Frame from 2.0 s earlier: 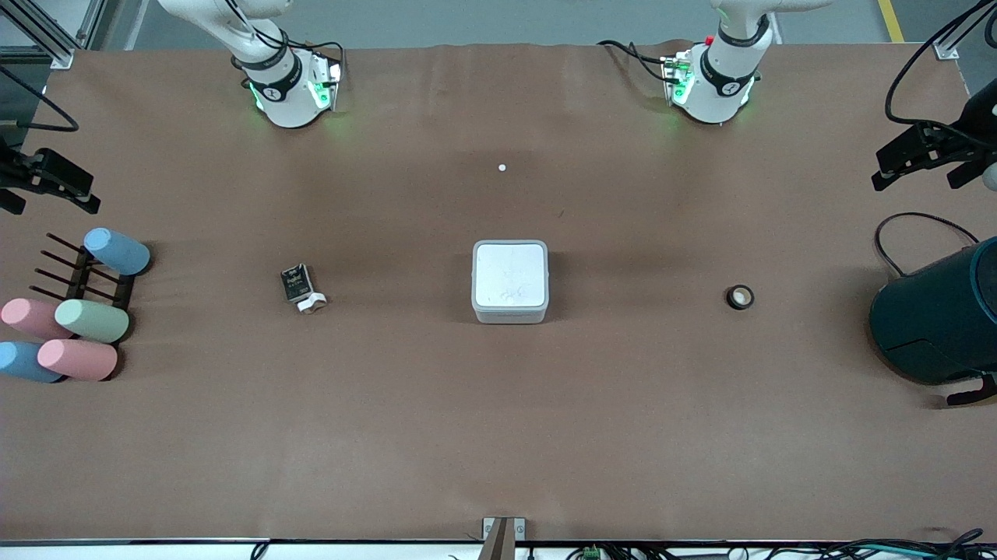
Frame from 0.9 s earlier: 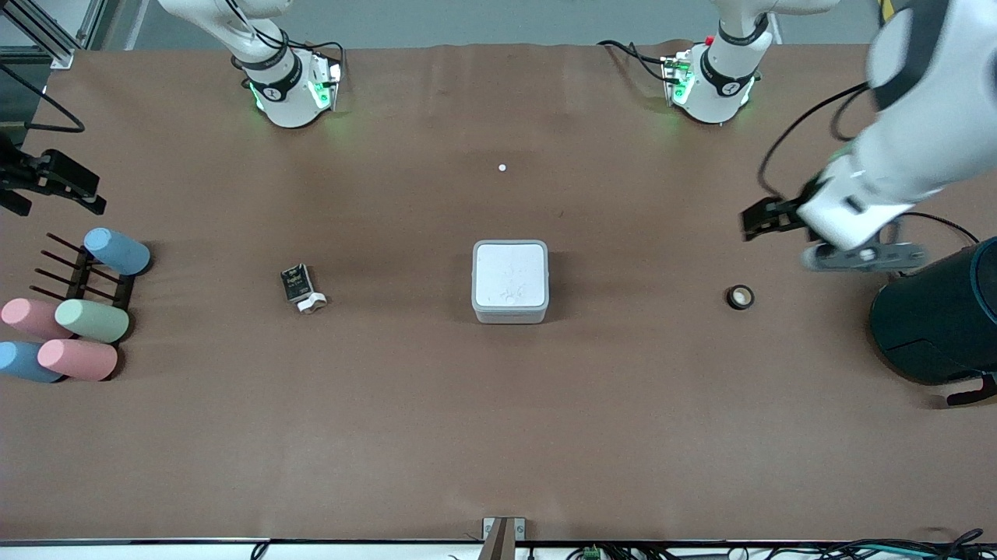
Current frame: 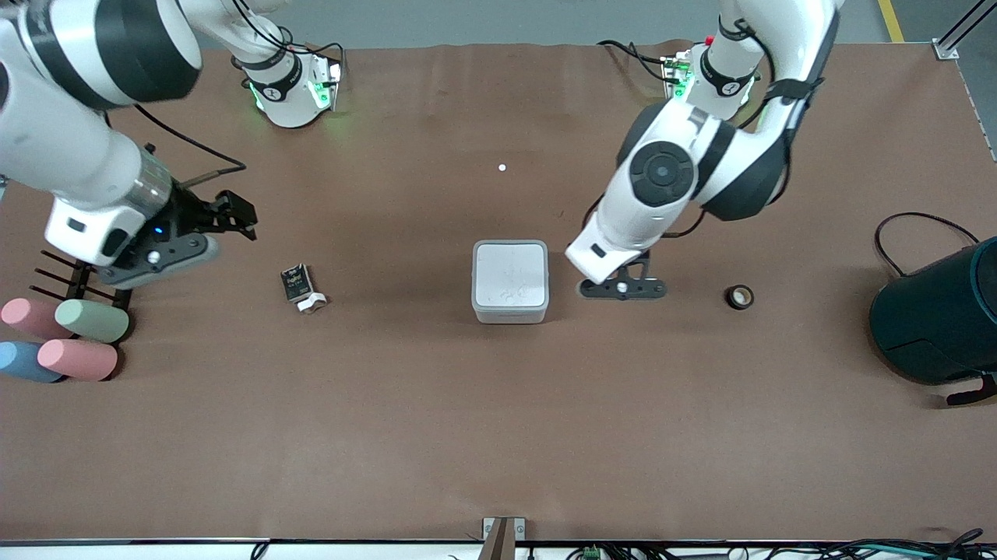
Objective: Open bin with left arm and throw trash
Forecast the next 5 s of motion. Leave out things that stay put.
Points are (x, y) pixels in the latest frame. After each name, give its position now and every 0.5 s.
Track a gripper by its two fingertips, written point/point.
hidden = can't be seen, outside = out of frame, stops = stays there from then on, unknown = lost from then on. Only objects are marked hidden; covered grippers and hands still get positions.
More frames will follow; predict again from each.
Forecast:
robot's left gripper: (595, 269)/(597, 269) (552, 278)/(553, 278) (521, 290)/(522, 290) (515, 293)/(516, 293) (513, 293)/(513, 293) (545, 285)/(546, 285) (677, 274)/(705, 273) (768, 298)/(825, 294) (744, 315)/(792, 314) (735, 315)/(777, 316) (719, 305)/(759, 307)
robot's right gripper: (194, 256)/(251, 236) (255, 292)/(301, 266) (266, 307)/(306, 283) (280, 315)/(316, 292) (294, 313)/(326, 293) (299, 309)/(328, 290) (303, 308)/(329, 291) (309, 307)/(328, 295) (320, 304)/(325, 300) (316, 301)/(318, 299) (323, 312)/(325, 310)

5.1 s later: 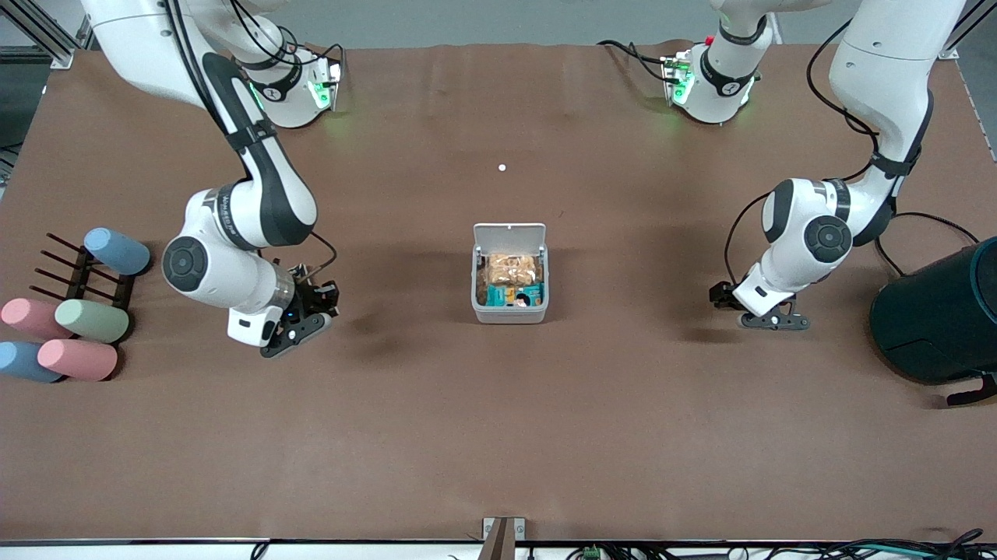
black tape roll: (740, 297) (740, 297) hidden hidden hidden hidden hidden hidden hidden hidden (522, 269)
robot's left gripper: (719, 304)/(759, 305) (721, 299)/(757, 300) (730, 302)/(754, 303) (738, 294)/(768, 298) (671, 290)/(700, 293) (597, 276)/(625, 276) (542, 278)/(570, 277) (508, 262)/(534, 262) (506, 263)/(532, 264) (500, 268)/(545, 268) (602, 297)/(654, 293)
robot's right gripper: (332, 313)/(334, 312) (405, 300)/(407, 299) (467, 278)/(470, 278) (499, 268)/(503, 267) (487, 271)/(517, 268) (442, 287)/(486, 278) (373, 310)/(417, 296) (359, 303)/(400, 287) (310, 306)/(347, 286) (258, 311)/(294, 289) (264, 306)/(300, 283)

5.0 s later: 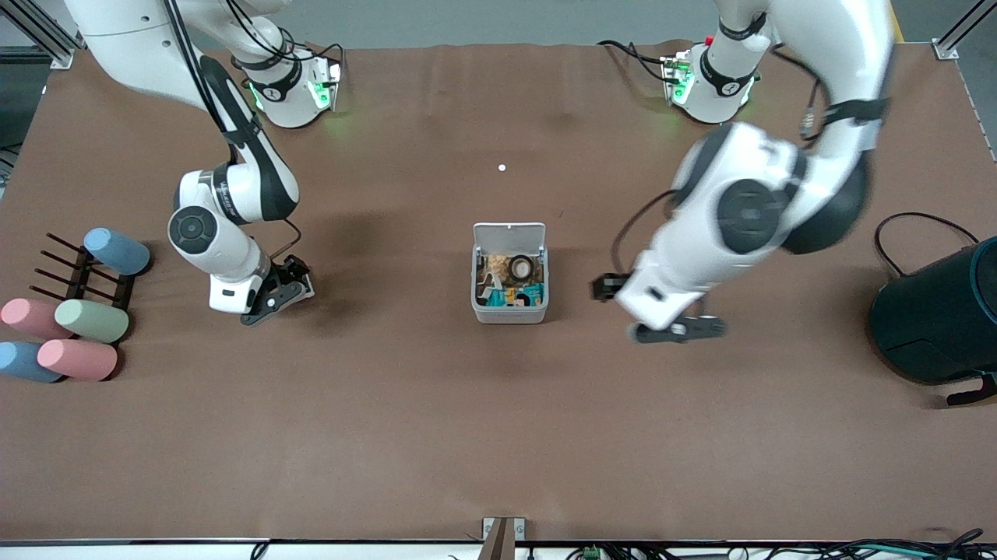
small black packet: (298, 283) (298, 283) (298, 283) (298, 283) (298, 283) (303, 281) (310, 278) (337, 278) (390, 279) (444, 281) (505, 272)
robot's left gripper: (607, 297)/(659, 294) (772, 265)/(832, 263) (841, 186)/(911, 185) (839, 192)/(906, 192) (848, 198)/(913, 198) (859, 190)/(925, 190) (872, 180)/(939, 177) (870, 186)/(936, 184) (871, 187)/(938, 185) (877, 188)/(944, 186) (879, 193)/(946, 190)
robot's right gripper: (264, 305)/(300, 283) (268, 302)/(303, 280) (280, 297)/(310, 278) (283, 297)/(313, 279) (287, 300)/(312, 285) (293, 299)/(310, 288) (295, 292)/(311, 282) (330, 296)/(348, 287) (395, 289)/(416, 284) (440, 296)/(461, 290) (493, 291)/(514, 285)

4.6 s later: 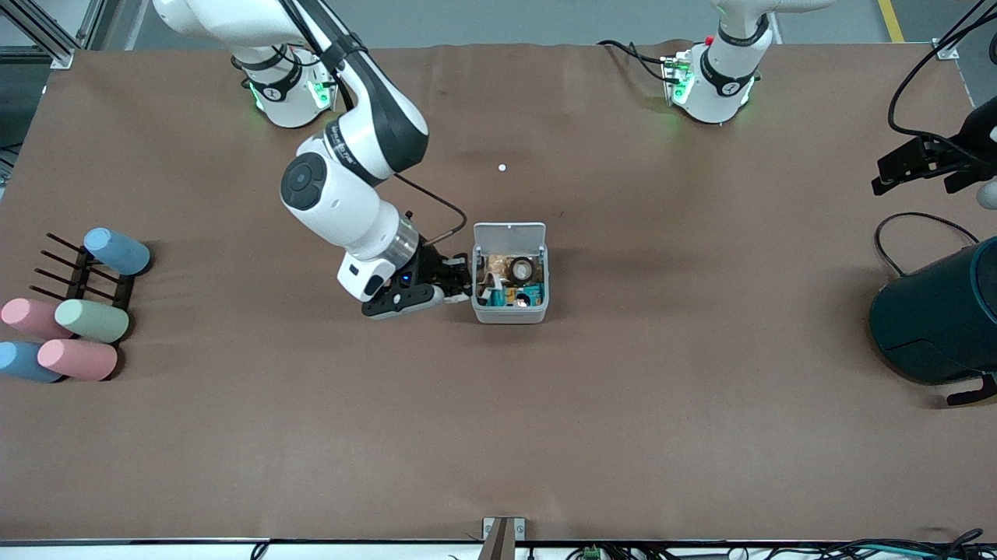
small black packet: (455, 282) (519, 269) (526, 283) (529, 293) stops
robot's left gripper: (877, 190)/(944, 187) (878, 193)/(945, 190) (882, 195)/(949, 192) (882, 201)/(951, 200) (869, 203)/(937, 204) (870, 204)/(938, 206) (883, 204)/(952, 203) stops
robot's right gripper: (448, 297)/(469, 292) (505, 287)/(525, 280) (510, 284)/(534, 277) (504, 286)/(535, 277) (496, 290)/(532, 280) (461, 300)/(502, 288) (364, 308)/(408, 292) (259, 289)/(306, 275) (119, 250)/(168, 236) (35, 218)/(99, 215) (42, 190)/(109, 192)

